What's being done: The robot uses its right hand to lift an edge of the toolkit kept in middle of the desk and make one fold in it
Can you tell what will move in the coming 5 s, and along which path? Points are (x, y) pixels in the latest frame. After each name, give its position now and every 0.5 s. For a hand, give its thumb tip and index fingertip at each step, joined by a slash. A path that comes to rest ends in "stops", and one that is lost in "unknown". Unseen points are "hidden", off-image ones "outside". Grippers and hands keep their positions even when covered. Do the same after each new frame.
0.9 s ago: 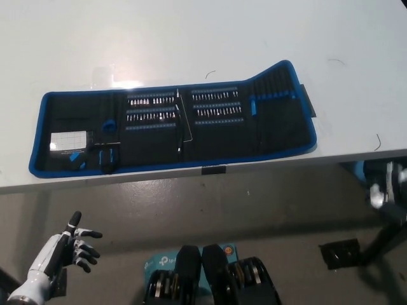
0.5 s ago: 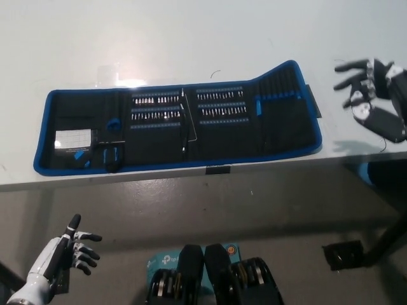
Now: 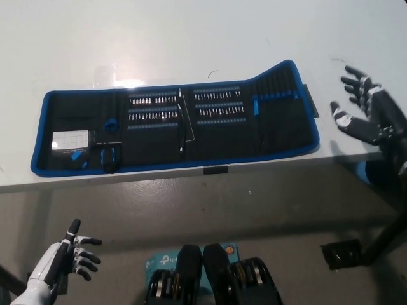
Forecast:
black toolkit case with blue trim: (177, 126) (177, 126) (174, 126) (171, 126) (169, 126) (141, 127) (118, 134) (114, 135) (118, 134) stops
left robot hand: (78, 220)/(101, 243) (74, 220)/(99, 243) (77, 221)/(101, 242) (79, 220)/(103, 241) (82, 221)/(106, 242) (83, 221)/(107, 243) (91, 215)/(113, 237) (93, 213)/(116, 236) (93, 214)/(115, 237) (92, 216)/(114, 240) (91, 220)/(113, 243)
right robot hand: (333, 103)/(346, 67) (310, 134)/(326, 105) (298, 130)/(312, 105) (289, 129)/(301, 113) (282, 131)/(294, 116) (238, 135)/(238, 115) (193, 153)/(190, 133) (181, 159)/(175, 142) (186, 162)/(179, 138) (178, 167)/(173, 122) (168, 144)/(167, 95)

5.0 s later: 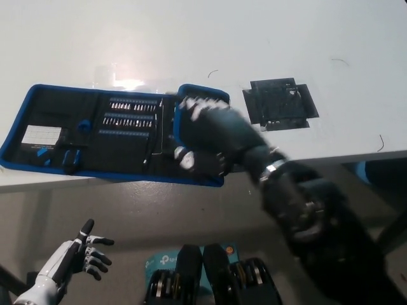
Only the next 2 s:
right robot hand: (168, 144)/(167, 95) (297, 128)/(297, 78) (372, 201)/(380, 166) (383, 214)/(395, 193) (389, 222)/(404, 210)

